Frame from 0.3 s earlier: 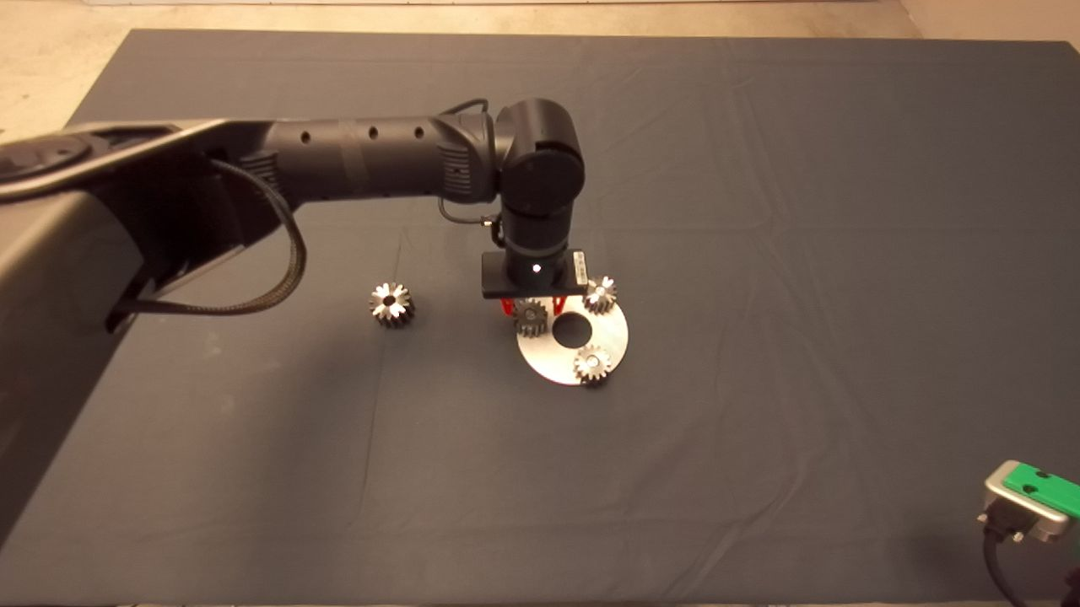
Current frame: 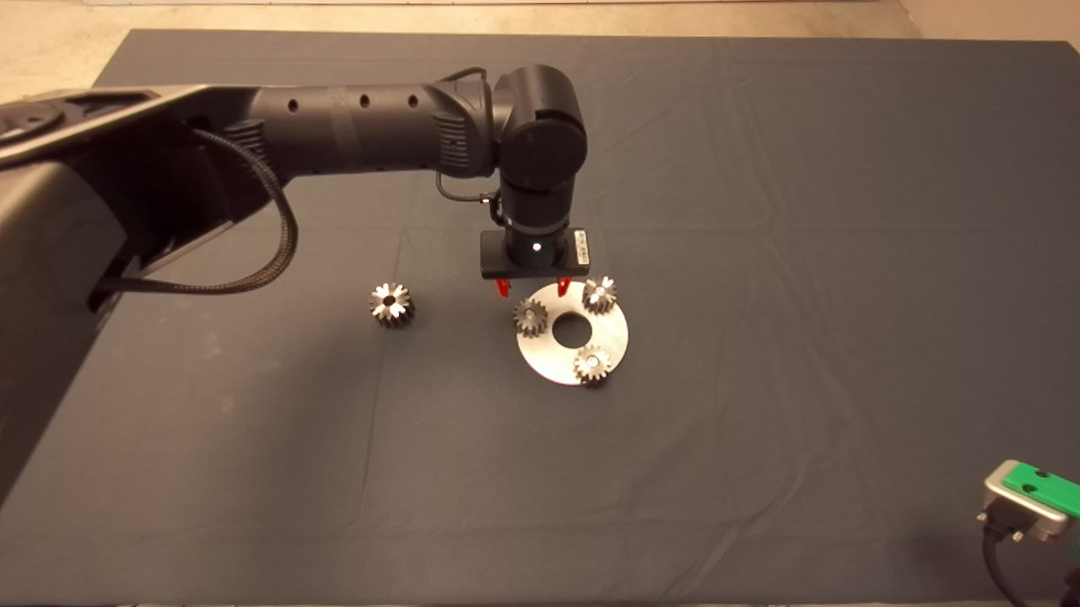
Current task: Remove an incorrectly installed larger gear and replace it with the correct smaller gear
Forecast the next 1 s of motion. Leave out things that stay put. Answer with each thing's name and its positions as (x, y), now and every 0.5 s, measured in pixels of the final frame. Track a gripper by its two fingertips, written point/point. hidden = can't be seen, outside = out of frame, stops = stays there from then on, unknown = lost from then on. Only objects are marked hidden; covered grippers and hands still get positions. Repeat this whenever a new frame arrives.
robot's left gripper: (517, 296)/(558, 292) (503, 297)/(556, 294) (421, 352)/(484, 358)
robot's right gripper: outside/(1078, 595) outside/(1068, 583) (926, 567)/(1003, 523)

